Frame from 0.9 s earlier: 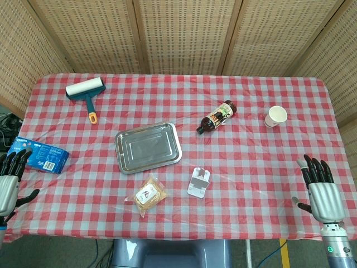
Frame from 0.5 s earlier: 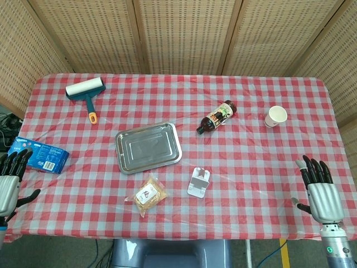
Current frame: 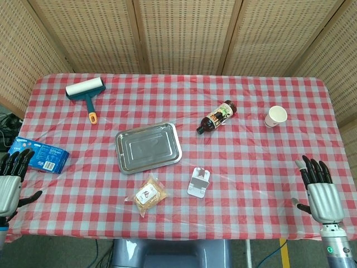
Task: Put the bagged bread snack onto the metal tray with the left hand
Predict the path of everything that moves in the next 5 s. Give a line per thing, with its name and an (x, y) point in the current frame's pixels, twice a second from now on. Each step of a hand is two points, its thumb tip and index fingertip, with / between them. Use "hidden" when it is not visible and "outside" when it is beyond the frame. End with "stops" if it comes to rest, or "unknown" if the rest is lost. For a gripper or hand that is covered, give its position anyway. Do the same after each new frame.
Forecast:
bagged bread snack: (147, 195) (147, 195) (147, 195) (147, 195) (147, 195) (146, 192) (145, 174) (144, 152) (152, 145) stops
left robot hand: (41, 192)/(34, 152) (68, 197)/(71, 158) (102, 202)/(119, 169) (125, 206)/(150, 177) (136, 208)/(159, 185) (140, 205)/(157, 187) (137, 188)/(154, 169) (137, 164)/(153, 145) (142, 156)/(160, 126) (122, 159)/(133, 125) (71, 183)/(68, 146)
right robot hand: (292, 199)/(296, 161) (292, 199)/(296, 161) (296, 198)/(302, 159) (299, 196)/(307, 158) (300, 196)/(309, 157) (300, 196)/(310, 157) (296, 198)/(305, 159) (296, 197)/(303, 158) (296, 196)/(302, 157) (293, 198)/(298, 160) (289, 199)/(292, 162)

